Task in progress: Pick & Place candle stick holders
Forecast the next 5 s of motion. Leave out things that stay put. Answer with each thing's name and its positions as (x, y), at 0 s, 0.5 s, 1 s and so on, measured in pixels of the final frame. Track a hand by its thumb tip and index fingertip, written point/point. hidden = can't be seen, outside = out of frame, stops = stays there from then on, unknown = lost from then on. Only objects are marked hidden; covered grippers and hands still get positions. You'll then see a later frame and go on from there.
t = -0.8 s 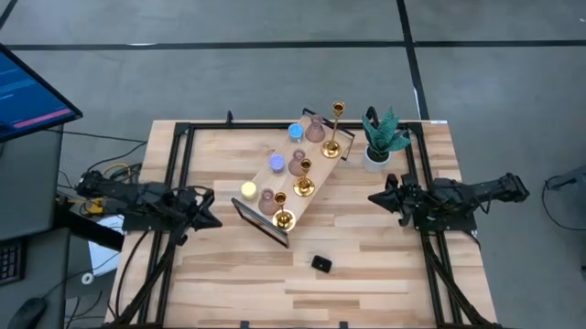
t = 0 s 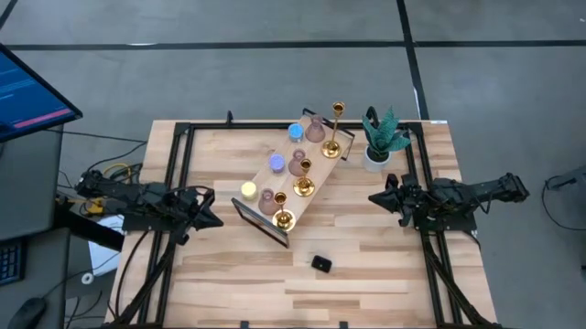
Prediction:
black computer mouse: (28, 313) (29, 313) (29, 313) (29, 313) (30, 313) (39, 311) (48, 311) (44, 304) (42, 306) (43, 312) (40, 313)
human hand: outside (21, 309)/(42, 316) (26, 309)/(47, 315) (23, 309)/(45, 313) (23, 309)/(45, 313) (31, 307)/(51, 312) (41, 307)/(60, 312) (36, 300)/(56, 304) (36, 301)/(54, 305) (37, 307)/(54, 311) (34, 307)/(51, 311)

